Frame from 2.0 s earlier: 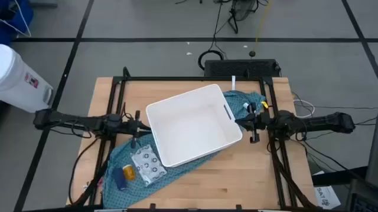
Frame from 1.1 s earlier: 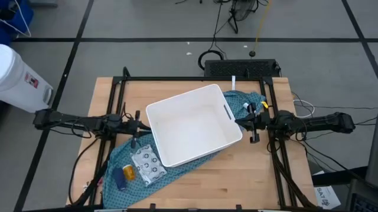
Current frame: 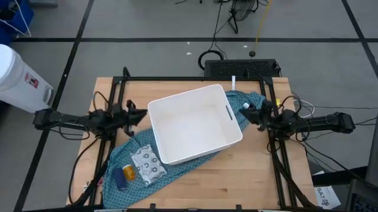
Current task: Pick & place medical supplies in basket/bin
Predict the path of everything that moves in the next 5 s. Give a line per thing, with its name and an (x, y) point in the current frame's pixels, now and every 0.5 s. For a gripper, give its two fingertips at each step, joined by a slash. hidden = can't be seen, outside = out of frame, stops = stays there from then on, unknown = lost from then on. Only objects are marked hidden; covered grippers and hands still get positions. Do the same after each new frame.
small white tube: (249, 108) (249, 108) (249, 108) (249, 108) (249, 108) (249, 108) (249, 107) (249, 102) (250, 97) (245, 96) (230, 101)
robot's left gripper: (147, 111)/(147, 113) (120, 97)/(119, 99) (116, 89)/(114, 91) (130, 90)/(128, 91) (132, 91)/(130, 92) (132, 91)/(130, 92) (133, 91)/(131, 92) stops
robot's right gripper: (238, 110)/(238, 110) (251, 91)/(251, 91) (249, 84)/(249, 84) (252, 98)/(252, 98) (256, 111)/(257, 111) (246, 110)/(251, 108) (246, 109)/(251, 106) (244, 109)/(248, 107) (244, 103)/(245, 103) (242, 85)/(242, 85) (220, 83)/(221, 83)

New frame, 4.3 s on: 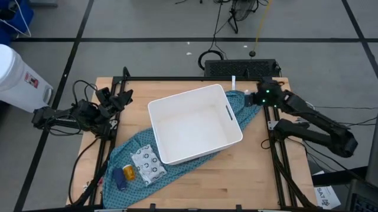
small white tube: (250, 94) (236, 99) (221, 104) (207, 109) (204, 116) hidden hidden hidden (205, 121) stops
robot's left gripper: (133, 91)/(131, 92) (135, 92)/(134, 93) (136, 93)/(135, 94) (140, 98)/(139, 99) (141, 100)/(139, 101) (141, 101)/(139, 103) (141, 102)/(139, 103) (140, 106)/(138, 107) (143, 109)/(142, 111) (152, 131)/(151, 134) (148, 148)/(147, 151)
robot's right gripper: (244, 94)/(245, 94) (233, 79)/(234, 78) (207, 96)/(207, 95) (204, 111)/(205, 110) (206, 115)/(206, 114) (206, 116)/(208, 114) (206, 117)/(210, 111) (200, 109)/(205, 103) (201, 86)/(207, 80) (202, 86)/(208, 80) (201, 88)/(207, 83)

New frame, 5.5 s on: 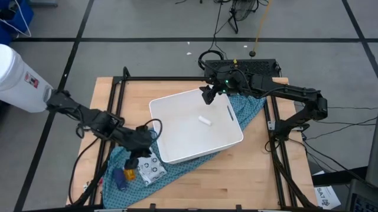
white patterned packet: (148, 165) (148, 165) (148, 165) (148, 165) (148, 165) (148, 164) (148, 164) (148, 167) (148, 169) (144, 150) (149, 131)
robot's left gripper: (152, 155)/(151, 158) (148, 160)/(147, 163) (157, 157)/(157, 160) (155, 155)/(154, 161) (147, 155)/(143, 170) (148, 169)/(143, 180) (148, 174)/(144, 182) (148, 176)/(148, 177) (149, 170)/(149, 170) (141, 157)/(141, 157) (130, 113)/(130, 113)

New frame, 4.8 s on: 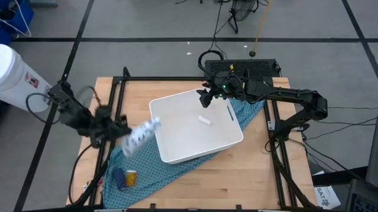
white patterned packet: (141, 135) (160, 123) (180, 111) (184, 116) (190, 125) (202, 131) (209, 136) stops
robot's left gripper: (132, 130)/(132, 130) (141, 99)/(141, 99) (178, 98)/(178, 98) (191, 109)/(191, 109) (195, 122)/(195, 122) (204, 119)/(206, 123) (189, 103)/(190, 108) (155, 129)/(156, 131) (140, 155)/(144, 157) (133, 175)/(142, 176) (128, 183)/(138, 184)
robot's right gripper: (197, 90)/(202, 84) (196, 84)/(201, 79) (202, 76)/(207, 71) (206, 75)/(210, 69) (206, 78)/(211, 71) stops

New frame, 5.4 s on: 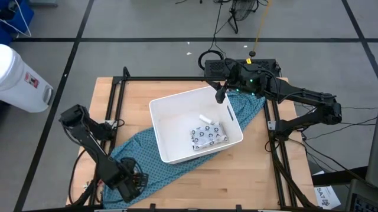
orange pill bottle: hidden hidden hidden hidden (143, 138) (160, 95) (191, 95) (208, 103) (215, 109) stops
robot's left gripper: (127, 179)/(138, 181) (127, 178)/(138, 179) (136, 178)/(144, 178) (137, 180)/(144, 180) (137, 137)/(143, 137) (160, 94)/(165, 96) (194, 99)/(198, 101) (209, 111)/(213, 112) (212, 111)/(216, 113) (216, 98)/(218, 98) (173, 108)/(176, 108)
robot's right gripper: (206, 79)/(211, 72) (206, 79)/(211, 72) (206, 79)/(211, 71) (206, 79)/(211, 71) (206, 79)/(211, 71) (208, 76)/(213, 69) (217, 71)/(222, 64) stops

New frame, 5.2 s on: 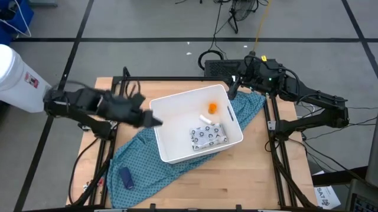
robot's left gripper: (159, 123)/(164, 123) (142, 153)/(150, 152) (141, 173)/(150, 173) (129, 188)/(138, 189) (119, 189)/(129, 191) (122, 190)/(132, 190) (128, 183)/(138, 181) (129, 183)/(138, 182) (136, 180)/(136, 180) (135, 175)/(136, 174) (121, 181)/(126, 180)
robot's right gripper: (218, 73)/(223, 65) (218, 73)/(223, 65) (216, 74)/(221, 65) (216, 74)/(221, 65) (213, 75)/(218, 67) (212, 70)/(217, 63) (212, 70)/(217, 63) (212, 71)/(216, 64) (210, 72)/(215, 65) (210, 73)/(214, 66) (208, 76)/(212, 69)

